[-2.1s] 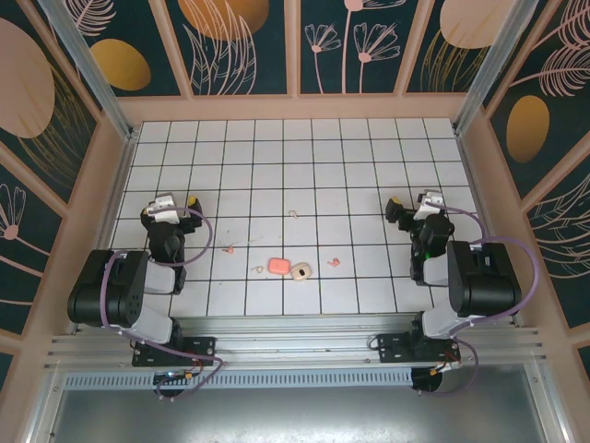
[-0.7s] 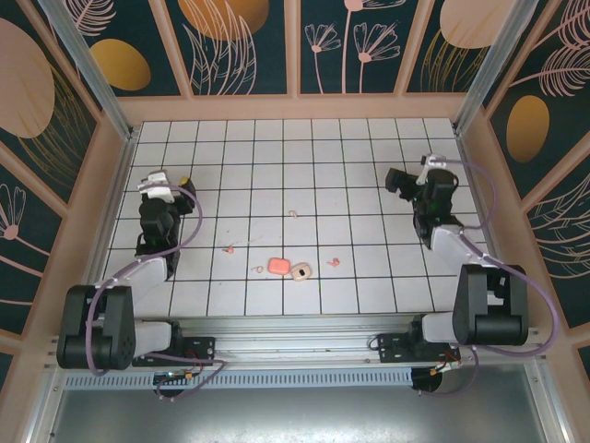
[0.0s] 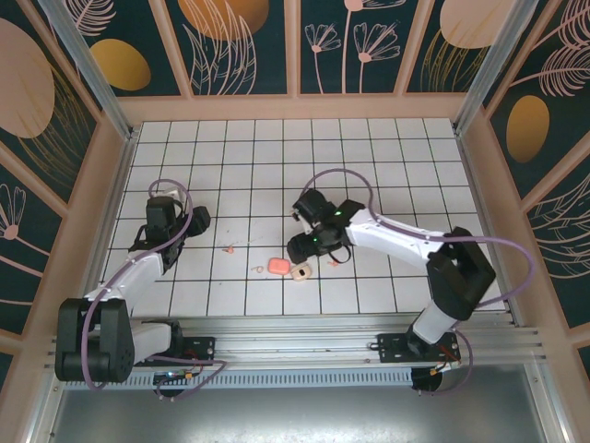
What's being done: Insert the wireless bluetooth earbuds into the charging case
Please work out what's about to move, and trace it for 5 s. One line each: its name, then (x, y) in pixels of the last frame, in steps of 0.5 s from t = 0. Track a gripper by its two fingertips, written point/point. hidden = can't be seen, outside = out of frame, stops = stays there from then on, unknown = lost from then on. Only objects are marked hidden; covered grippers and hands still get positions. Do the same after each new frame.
robot's left gripper: (185, 218)/(203, 212) (201, 223)/(216, 218) (201, 223)/(216, 219) (202, 223)/(217, 219) (216, 221)/(230, 220) (244, 204)/(257, 211) (265, 202)/(276, 216) (270, 197)/(281, 210) (269, 195)/(278, 205) (274, 199)/(277, 202) (283, 205)/(286, 209)
robot's right gripper: (297, 255)/(319, 246) (295, 278)/(315, 266) (294, 278)/(313, 267) (295, 277)/(311, 267) (296, 263)/(312, 257) (297, 208)/(311, 211) (287, 183)/(296, 187) (274, 191)/(282, 194) (270, 195)/(278, 199) (270, 194)/(280, 198) (295, 199)/(308, 185)

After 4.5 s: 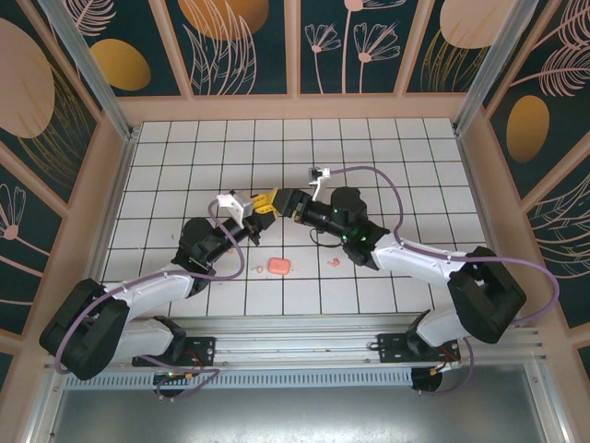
robot's left gripper: (274, 199)/(277, 202) (283, 204)/(286, 209) (290, 214)/(292, 219) (289, 218)/(290, 224) (287, 218)/(289, 224) (288, 219)/(289, 224) (288, 220)/(289, 226) (289, 208)/(294, 227) (289, 216)/(293, 234) (291, 225)/(293, 239) (292, 230)/(293, 237)
robot's right gripper: (270, 194)/(280, 198) (295, 199)/(307, 185) (306, 225)/(310, 200) (306, 229)/(306, 205) (301, 223)/(300, 205) (299, 229)/(297, 214) (298, 226)/(296, 217) (300, 220)/(300, 213) (302, 230)/(302, 224) stops

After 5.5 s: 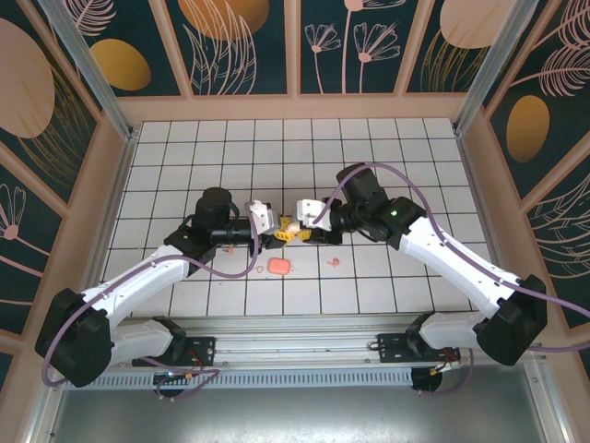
beige charging case: (292, 227) (294, 224) (296, 226) (289, 222) (267, 215) (249, 214) stops
robot's left gripper: (293, 228)/(294, 235) (292, 227)/(293, 233) (293, 229)/(294, 236) (294, 231)/(295, 237) (265, 221)/(268, 225) (248, 220)/(251, 224) stops
robot's right gripper: (299, 234)/(299, 221) (302, 227)/(302, 215) (301, 214)/(303, 202) (310, 201)/(315, 188) (309, 180)/(318, 175) (304, 197)/(312, 193) (291, 208)/(299, 204) (290, 213)/(298, 208) (291, 216)/(300, 211) stops

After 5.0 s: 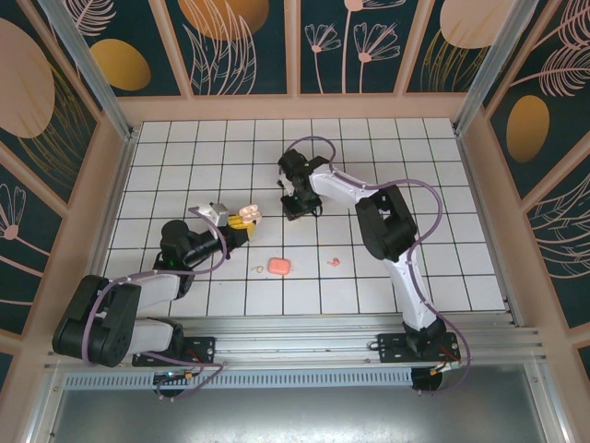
beige charging case: (250, 214) (252, 217) (252, 217) (252, 217) (252, 216) (252, 216) (252, 217) (256, 216) (260, 216) (264, 215) (276, 210)
robot's left gripper: (249, 220)/(252, 224) (250, 223)/(253, 226) (251, 223)/(253, 226) (251, 223)/(253, 226) (251, 222)/(253, 226) (251, 223)/(253, 226) (251, 223)/(253, 227) (251, 223)/(253, 227) (251, 223)/(253, 226) (261, 222)/(263, 226) (275, 218)/(277, 221)
robot's right gripper: (293, 217)/(299, 213) (289, 212)/(296, 211) (288, 197)/(299, 195) (291, 213)/(303, 211) (290, 213)/(300, 211) (292, 213)/(300, 212) (292, 214)/(300, 212) (293, 215)/(301, 213) (295, 216)/(302, 214) (292, 198)/(298, 198) (284, 189)/(290, 188)

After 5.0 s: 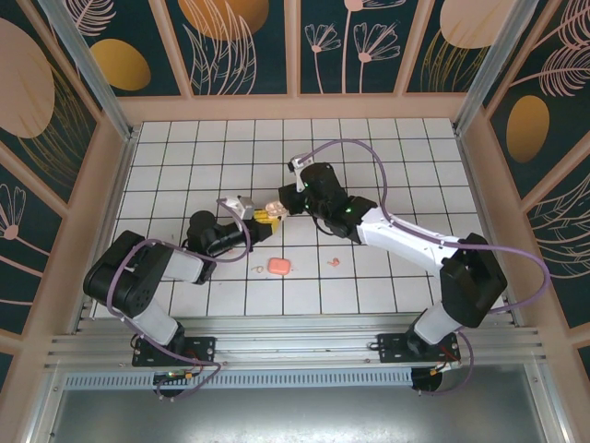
beige charging case: (277, 209) (275, 205) (273, 202) (272, 201) (272, 201) (272, 200) (271, 199) (270, 200) (269, 205) (266, 214) (264, 220)
robot's left gripper: (275, 216)/(277, 220) (275, 211)/(278, 215) (274, 208)/(277, 212) (273, 207)/(276, 210) (274, 207)/(276, 211) (274, 207)/(276, 211) (272, 206)/(275, 210) (269, 205)/(272, 210) (268, 211)/(271, 216) (264, 220)/(267, 224) (261, 225)/(264, 230)
robot's right gripper: (283, 189)/(289, 187) (282, 191)/(288, 189) (281, 190)/(287, 188) (280, 189)/(286, 186) (277, 193)/(283, 190) (277, 193)/(283, 190) (277, 196)/(283, 192) (278, 195)/(283, 190) (285, 197)/(291, 191) (316, 231)/(321, 227) (321, 241)/(326, 237)

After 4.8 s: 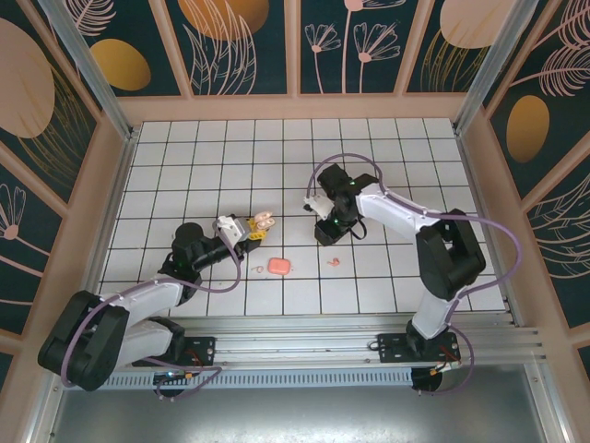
robot's right gripper: (322, 241)/(327, 237) (322, 238)/(326, 234) (341, 240)/(351, 237) (330, 248)/(339, 246) (331, 251)/(341, 249) (340, 258)/(350, 255) (339, 257)/(351, 255) (341, 255)/(354, 252) (347, 264)/(359, 263) (342, 267)/(353, 267) (336, 260)/(346, 260)

